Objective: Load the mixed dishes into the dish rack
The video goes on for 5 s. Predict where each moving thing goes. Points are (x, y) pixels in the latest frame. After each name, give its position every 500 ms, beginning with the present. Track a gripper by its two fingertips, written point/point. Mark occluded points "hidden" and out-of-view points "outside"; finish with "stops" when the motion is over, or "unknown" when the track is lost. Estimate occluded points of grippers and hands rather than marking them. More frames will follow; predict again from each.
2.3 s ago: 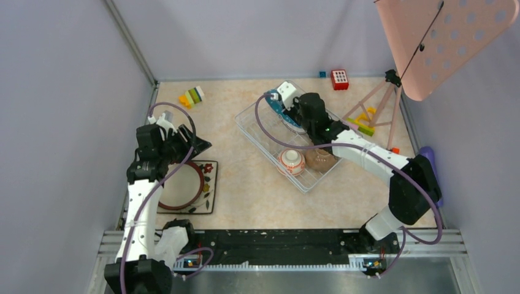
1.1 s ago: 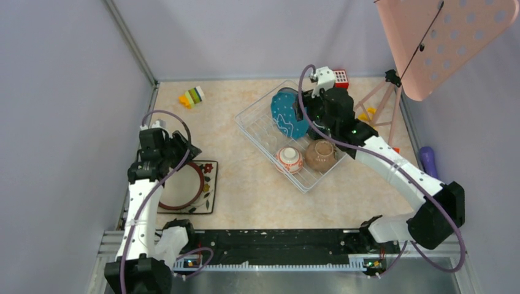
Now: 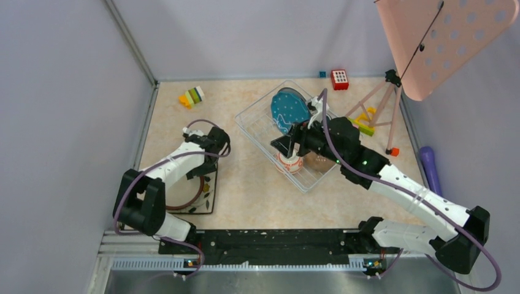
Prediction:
red-rimmed round plate: (179, 185) (178, 185) (173, 185) (187, 169) (203, 164) (222, 159) (224, 163) (229, 151) (247, 132) (267, 117) (280, 109)
robot's left gripper: (188, 177)/(202, 173) (192, 179)/(205, 176) (194, 178)/(194, 178) (190, 148)/(190, 148) (201, 144)/(201, 144) (215, 140)/(215, 140) (211, 144)/(216, 121) (175, 143)/(192, 125) (180, 154)/(203, 143) (202, 163)/(223, 157) (205, 164)/(226, 158)
robot's right gripper: (272, 142)/(286, 135) (275, 142)/(289, 135) (275, 143)/(288, 136) (261, 154)/(271, 148) (233, 168)/(248, 156) (225, 167)/(240, 155) (235, 162)/(239, 159) (242, 152)/(245, 149) (270, 112)/(274, 109) (290, 106)/(294, 103) (293, 108)/(296, 106)

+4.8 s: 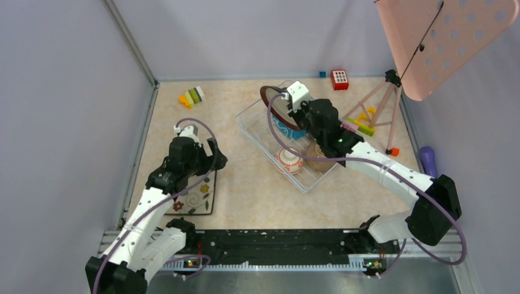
red-rimmed round plate: (281, 108) (279, 110) (280, 110) (284, 109) (284, 114) stops
square floral plate: (186, 188) (186, 188) (186, 188) (186, 188) (186, 188) (186, 188) (186, 188) (184, 188) (188, 186) (199, 180) (206, 173)
robot's left gripper: (205, 165)/(225, 159) (206, 167)/(226, 160) (207, 168)/(227, 161) (208, 168)/(228, 161) (208, 169)/(228, 162) (203, 173)/(223, 168) (203, 179)/(224, 178) (200, 180)/(215, 181) (202, 178)/(202, 178) (213, 154)/(213, 154) (208, 146)/(208, 146)
robot's right gripper: (294, 107)/(297, 104) (290, 110)/(294, 107) (290, 109)/(294, 106) (296, 105)/(299, 103) (295, 118)/(300, 115) (289, 111)/(306, 102) (291, 111)/(308, 104) (295, 116)/(312, 108) (293, 124)/(308, 116) (284, 151)/(296, 146) (250, 173)/(261, 164)

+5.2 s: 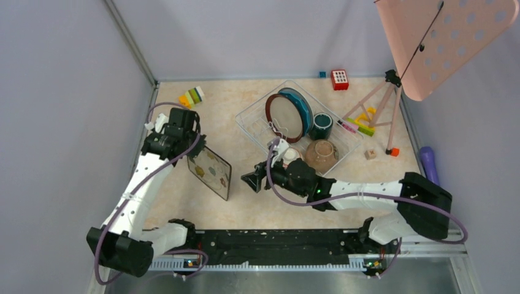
square floral plate: (209, 171) (226, 152) (229, 152) (228, 151) (225, 153) (224, 151) (230, 153) (233, 137) (260, 102) (279, 94) (279, 106)
robot's left gripper: (204, 144)/(204, 144) (209, 140)/(209, 140) (209, 140)/(209, 139) (209, 139)/(209, 139) (202, 138)/(209, 120) (157, 126)/(171, 108) (153, 135)/(169, 119) (157, 138)/(175, 125) (165, 136)/(182, 125) (176, 135)/(192, 126) (180, 136)/(197, 127)
robot's right gripper: (242, 176)/(254, 166) (231, 179)/(243, 167) (239, 172)/(252, 158) (235, 154)/(238, 150) (238, 149)/(238, 148) (240, 148)/(241, 147) (242, 143)/(242, 142) (245, 124)/(246, 123) (275, 86)/(276, 86) (294, 85)/(295, 84) (293, 96)/(294, 96)

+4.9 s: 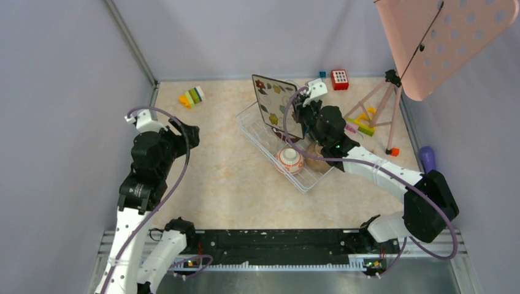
square floral plate: (279, 106) (279, 105) (277, 99) (282, 105) (285, 104) (287, 105) (286, 112) (279, 115) stops
white and orange bowl: (289, 160) (289, 160) (289, 160) (289, 160) (289, 160) (289, 160) (289, 160) (293, 164) (297, 167) stops
robot's left gripper: (180, 136)/(197, 127) (182, 134)/(199, 126) (184, 134)/(201, 126) (186, 134)/(202, 127) (186, 135)/(203, 127) (187, 136)/(203, 128) (187, 136)/(203, 129) (188, 137)/(204, 130) (190, 138)/(206, 130) (202, 148)/(220, 139) (233, 158)/(249, 150)
robot's right gripper: (293, 96)/(294, 95) (293, 94)/(294, 94) (289, 82)/(290, 81) (289, 91)/(290, 90) (289, 84)/(290, 83) (290, 87)/(290, 86) (288, 93)/(289, 93) (278, 100)/(282, 97) (267, 91)/(284, 79) (290, 109)/(309, 101) (331, 152)/(350, 158)

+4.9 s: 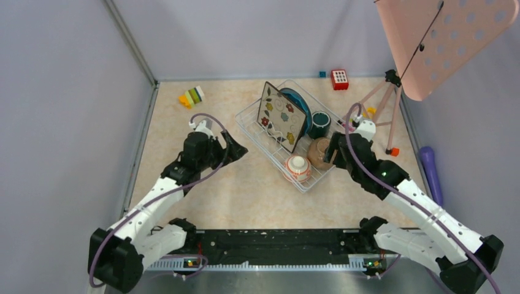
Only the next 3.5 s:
teal dotted plate: (292, 114) (284, 109) (271, 100) (267, 98) stops
red-rimmed round plate: (288, 116) (280, 111) (267, 103) (263, 101) stops
square floral plate: (281, 117) (273, 112) (261, 104) (257, 101) stops
white wire dish rack: (298, 134) (290, 128) (278, 120) (274, 117) stops
white and orange bowl: (297, 168) (290, 162) (280, 152) (275, 149) stops
brown bowl: (323, 153) (315, 147) (304, 136) (299, 133) stops
dark green mug: (319, 124) (311, 118) (298, 109) (294, 106) stops
grey-blue round plate: (294, 111) (286, 106) (274, 98) (269, 96) stops
robot's left gripper: (229, 157)/(246, 149) (232, 156)/(249, 147) (216, 155)/(233, 145) (204, 158)/(223, 151) (184, 151)/(206, 145) (175, 147)/(197, 141) (174, 144)/(196, 138) unknown
robot's right gripper: (327, 150)/(347, 154) (330, 164)/(334, 166) (311, 147)/(312, 148) (316, 124)/(336, 130) (358, 145)/(379, 152) (353, 145)/(374, 149) (348, 140)/(371, 142) unknown

